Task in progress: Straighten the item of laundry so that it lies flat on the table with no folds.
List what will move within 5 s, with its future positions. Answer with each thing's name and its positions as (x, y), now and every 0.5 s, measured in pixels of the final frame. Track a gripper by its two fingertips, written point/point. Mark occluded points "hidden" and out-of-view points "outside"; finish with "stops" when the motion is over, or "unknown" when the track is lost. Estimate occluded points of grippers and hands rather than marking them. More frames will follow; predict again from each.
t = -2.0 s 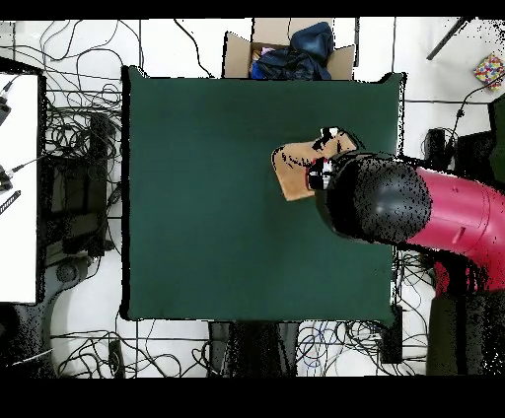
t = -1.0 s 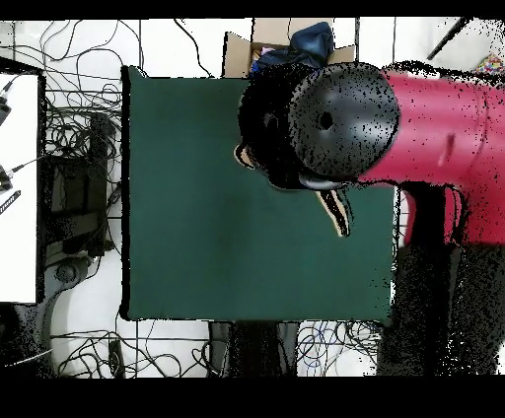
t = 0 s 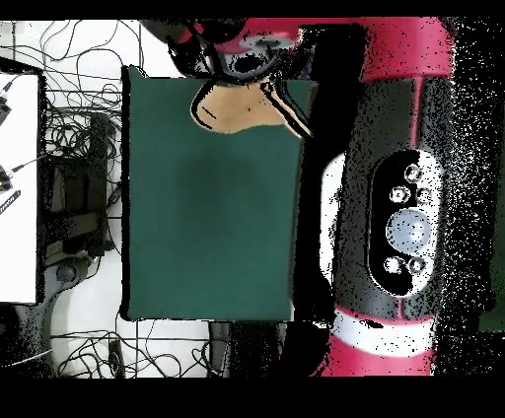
tan towel: (246, 103) (238, 76) (241, 76) (267, 80) (288, 74) (301, 76) (291, 81) (295, 85) (301, 104) (306, 117) (312, 127)
gripper: (248, 59)/(248, 59) (235, 27)/(235, 27) (233, 31)/(233, 31) (270, 32)/(270, 32) (295, 36)/(295, 36) (301, 37)/(301, 37) (291, 39)/(291, 39) (296, 47)/(296, 47) (306, 68)/(306, 68) (306, 93)/(306, 93) (300, 125)/(300, 125)

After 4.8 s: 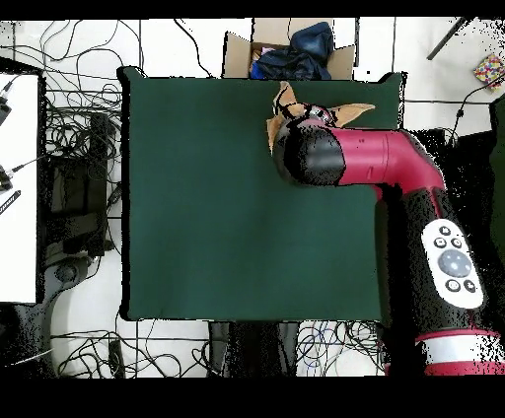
tan towel: (311, 124) (314, 136) (315, 150) (314, 166) (304, 188) (293, 206) (286, 216) (286, 217) (285, 222) stops
gripper: (300, 121)/(300, 121) (302, 167)/(302, 167) (300, 195)/(300, 195) (294, 216)/(294, 216) (281, 242)/(281, 242) (270, 264)/(270, 264) (272, 268)/(272, 268) (271, 269)/(271, 269) (262, 271)/(276, 267) (256, 270)/(270, 267) (260, 270)/(275, 267)

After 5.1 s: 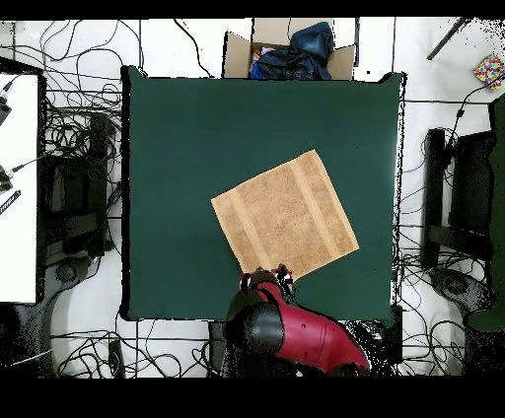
gripper: (262, 268)/(277, 265) (281, 252)/(296, 250) (282, 246)/(296, 245) (267, 254)/(280, 252) (257, 267)/(270, 265) (250, 285)/(264, 282) (246, 292)/(258, 290) (244, 294)/(257, 291) (247, 287)/(260, 285) (256, 264)/(270, 261) (260, 257)/(275, 254)

